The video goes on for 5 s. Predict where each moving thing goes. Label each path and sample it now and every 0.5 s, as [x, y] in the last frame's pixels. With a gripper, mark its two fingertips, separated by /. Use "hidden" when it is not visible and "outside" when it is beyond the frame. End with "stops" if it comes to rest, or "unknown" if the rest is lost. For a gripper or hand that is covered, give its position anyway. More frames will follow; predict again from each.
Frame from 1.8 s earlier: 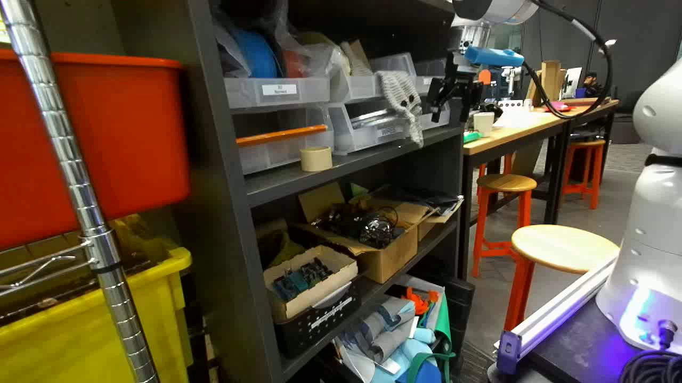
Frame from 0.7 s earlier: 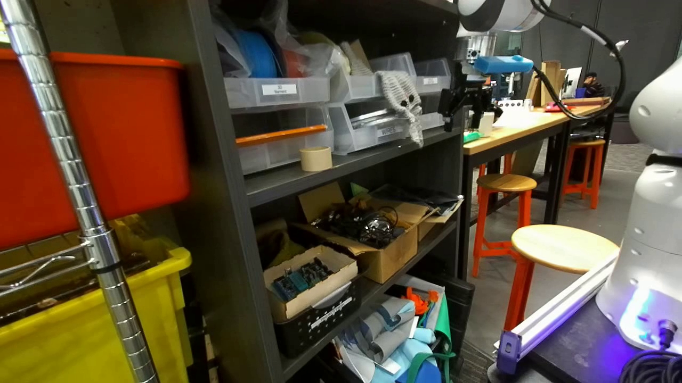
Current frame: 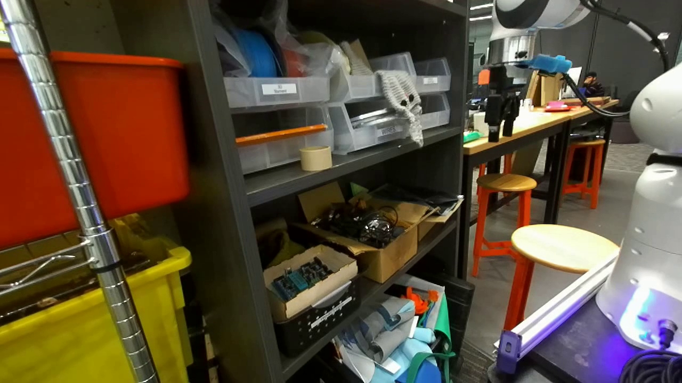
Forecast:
gripper: [508, 136]/[495, 142] [500, 109]/[492, 115] [480, 83]/[469, 87] [467, 40]/[454, 43] [472, 17]/[458, 19] [472, 27]/[461, 29] [456, 29]/[448, 33] [437, 14]/[431, 20] outside outside outside

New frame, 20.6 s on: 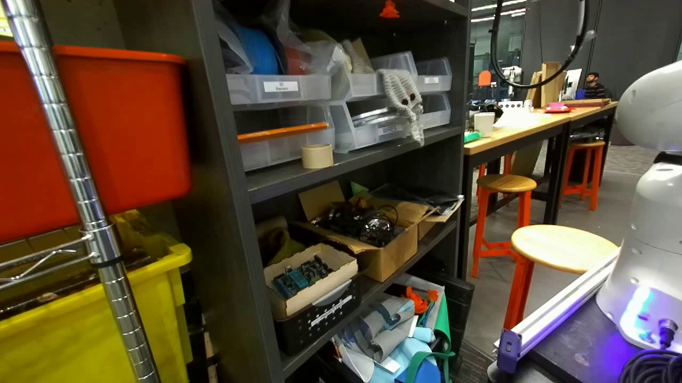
orange and black toy figure: [392, 1] [394, 7] [394, 18] [394, 29] [394, 38] [392, 39] [389, 41] [392, 43] [397, 44] [399, 48] [398, 51]
gripper: outside outside outside [399, 25]/[384, 22] [397, 32]/[382, 28] [395, 34]/[382, 28] [391, 34]/[378, 28] [397, 36]/[384, 30] [402, 37]/[389, 32] [405, 40]/[392, 36] [403, 43]/[390, 40]

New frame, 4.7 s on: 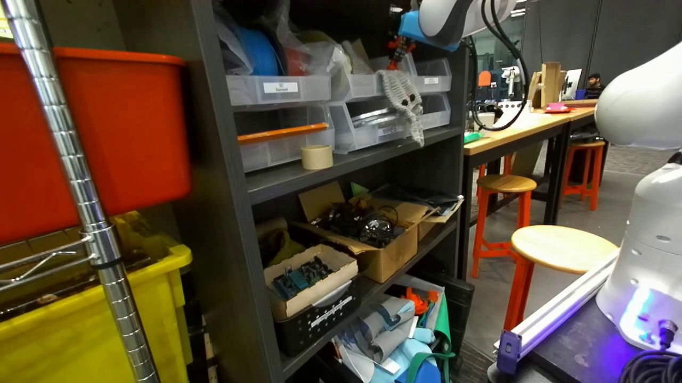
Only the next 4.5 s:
orange and black toy figure: [399, 50] [398, 51] [401, 59] [404, 66] stops
gripper: [404, 42]/[392, 38] [401, 43]/[388, 40] [399, 43]/[384, 41] [406, 38]/[377, 34] [401, 41]/[372, 35] [400, 38]/[370, 30] [404, 43]/[373, 36] [416, 39]/[384, 37] [407, 40]/[377, 43] [407, 39]/[377, 42]

